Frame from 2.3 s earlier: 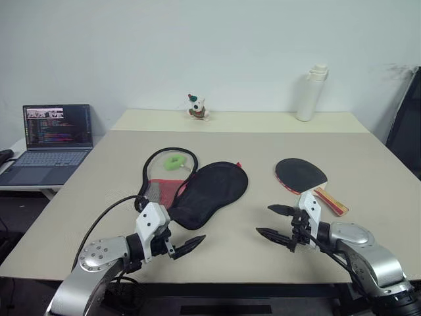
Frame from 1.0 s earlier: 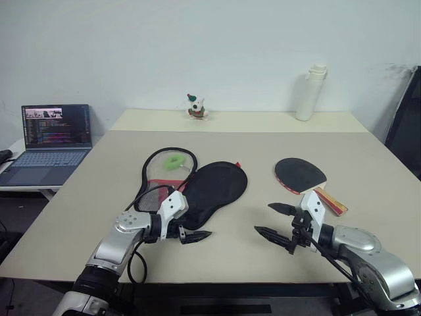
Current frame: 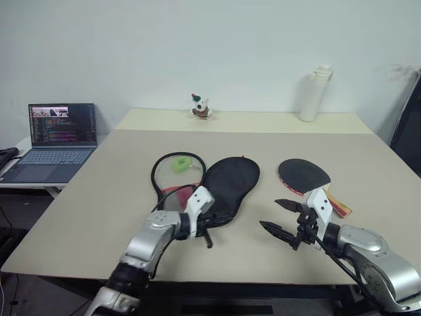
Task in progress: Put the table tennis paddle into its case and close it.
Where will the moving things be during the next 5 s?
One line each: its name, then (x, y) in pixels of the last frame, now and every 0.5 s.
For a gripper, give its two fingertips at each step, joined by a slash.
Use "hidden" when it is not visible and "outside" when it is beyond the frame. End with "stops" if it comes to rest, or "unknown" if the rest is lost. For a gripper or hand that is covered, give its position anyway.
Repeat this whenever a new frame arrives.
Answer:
table tennis paddle: (306, 181) (306, 181) (306, 181) (306, 181) (306, 181) (306, 181) (306, 181) (306, 181) (306, 181) (304, 178) (287, 172)
black and red paddle case: (204, 187) (214, 186) (217, 186) (218, 186) (222, 187) (229, 189) stops
green ring zipper charm: (182, 163) (188, 165) (191, 166) (191, 166) (195, 167) (199, 168) stops
left gripper: (233, 219)/(230, 216) (239, 227)/(234, 215) (215, 223)/(207, 205) (200, 213)/(191, 195) (202, 209)/(193, 190) (212, 211)/(204, 191) (215, 216)/(208, 195) (220, 211)/(214, 190) (222, 208)/(217, 186) (222, 209)/(217, 187) (217, 211)/(211, 189)
right gripper: (259, 221)/(274, 201) (262, 211)/(278, 193) (256, 200)/(274, 189) (239, 202)/(257, 191) (251, 203)/(259, 196) (266, 203)/(269, 199) (276, 197)/(290, 188) (305, 184)/(326, 171) (311, 197)/(330, 190) (312, 194)/(324, 187) (294, 189)/(303, 184)

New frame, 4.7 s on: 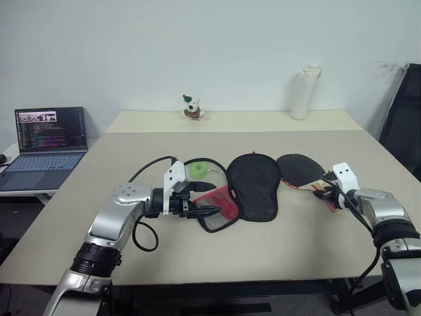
table tennis paddle: (304, 177) (276, 168) (253, 165) (252, 173) (251, 178) (252, 180) (252, 180) (252, 180) (260, 180) (259, 180) (255, 180)
black and red paddle case: (229, 190) (228, 190) (226, 190) (224, 190) (223, 190) (223, 190) (223, 190) (223, 190) (233, 189) (247, 180) (254, 184)
green ring zipper charm: (199, 170) (198, 169) (197, 169) (195, 169) (194, 169) (194, 169) (194, 169) (194, 169) (204, 167) (208, 163) hidden
left gripper: (222, 209)/(216, 187) (215, 212)/(208, 191) (211, 214)/(203, 193) (212, 216)/(205, 195) (213, 216)/(205, 196) (206, 213)/(197, 196) (180, 202)/(175, 197) (166, 194)/(163, 192) (186, 189)/(183, 187) (222, 169)/(219, 165) (248, 161)/(243, 158)
right gripper: (312, 192)/(322, 186) (282, 187)/(291, 183) (255, 186)/(264, 183) (252, 192)/(260, 189) (247, 191)/(258, 185) (239, 179)/(256, 168) (254, 195)/(267, 179) (253, 198)/(266, 181) (253, 198)/(266, 181) (284, 194)/(298, 180) (296, 190)/(313, 177)

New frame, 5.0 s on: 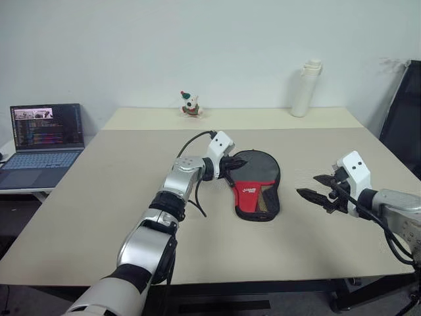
table tennis paddle: (255, 180) (255, 180) (252, 180) (247, 182) (240, 188) (239, 208) (242, 214) stops
black and red paddle case: (254, 184) (254, 184) (251, 184) (246, 186) (239, 191) (238, 215) (241, 222) stops
green ring zipper charm: hidden (200, 167) (197, 167) (194, 168) (192, 169) (200, 176) (205, 179) stops
left gripper: (248, 161)/(243, 158) (218, 174)/(216, 172) (212, 177)/(209, 175) (207, 186)/(204, 184) (197, 210)/(195, 207) (196, 229)/(194, 226) (199, 235)/(197, 232) (199, 235)/(198, 232) (198, 225)/(197, 222) (198, 200)/(196, 197) (200, 190)/(190, 181)
right gripper: (296, 190)/(313, 177) (268, 189)/(287, 181) (262, 191)/(282, 187) (255, 194)/(268, 190) (244, 201)/(250, 198) (247, 227)/(251, 224) (254, 235)/(257, 231) (258, 236)/(261, 233) (257, 233)/(265, 226) (257, 224)/(275, 209) (222, 205)/(242, 192)

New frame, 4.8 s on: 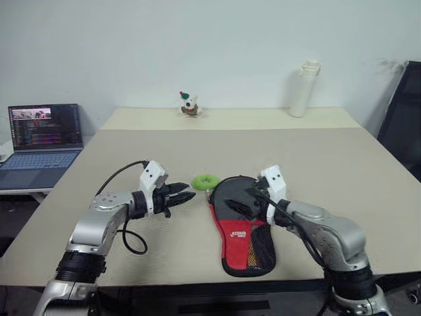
green ring zipper charm: (206, 182) (206, 182) (206, 182) (209, 179) (212, 175) (218, 169) hidden hidden hidden (272, 188) (271, 188)
left gripper: (196, 194)/(189, 186) (207, 186)/(191, 175) (209, 188)/(195, 177) (210, 183)/(201, 175) (212, 179)/(206, 173) (216, 172)/(214, 169) (235, 171)/(233, 168) (261, 182)/(260, 178) (267, 185)/(265, 182) (268, 163)/(256, 154) (244, 168)/(233, 153)
right gripper: (224, 201)/(245, 190) (218, 210)/(237, 196) (219, 211)/(238, 197) (220, 213)/(237, 200) (220, 214)/(236, 203) (221, 215)/(236, 206) (224, 226)/(239, 219) (224, 228)/(239, 220) (222, 226)/(237, 219) (225, 226)/(241, 217) (246, 204)/(265, 189)

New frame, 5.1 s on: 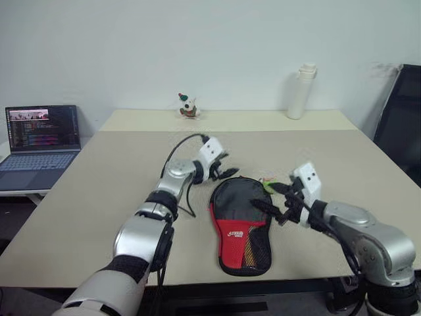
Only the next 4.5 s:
table tennis paddle: (243, 217) (243, 217) (243, 217) (244, 218) (247, 219) stops
black and red paddle case: (242, 225) (242, 225) (242, 225) (244, 226) (247, 227) stops
green ring zipper charm: (270, 188) (270, 188) (272, 186) (279, 182) (288, 214) (289, 264) (287, 308) (273, 308) (256, 301) (261, 297)
left gripper: (239, 169)/(229, 154) (249, 201)/(241, 184) (252, 209)/(245, 192) (254, 209)/(247, 192) (258, 213)/(251, 195) (261, 217)/(255, 198) (264, 220)/(258, 201) (263, 220)/(258, 201) (259, 218)/(253, 200) (220, 205)/(208, 190)
right gripper: (250, 201)/(268, 184) (258, 192)/(277, 181) (266, 189)/(277, 182) (277, 185)/(281, 181) (288, 217)/(292, 213) (291, 265)/(294, 262) (291, 309)/(294, 305) (281, 310)/(286, 304) (270, 210)/(277, 199) (270, 181)/(278, 173)

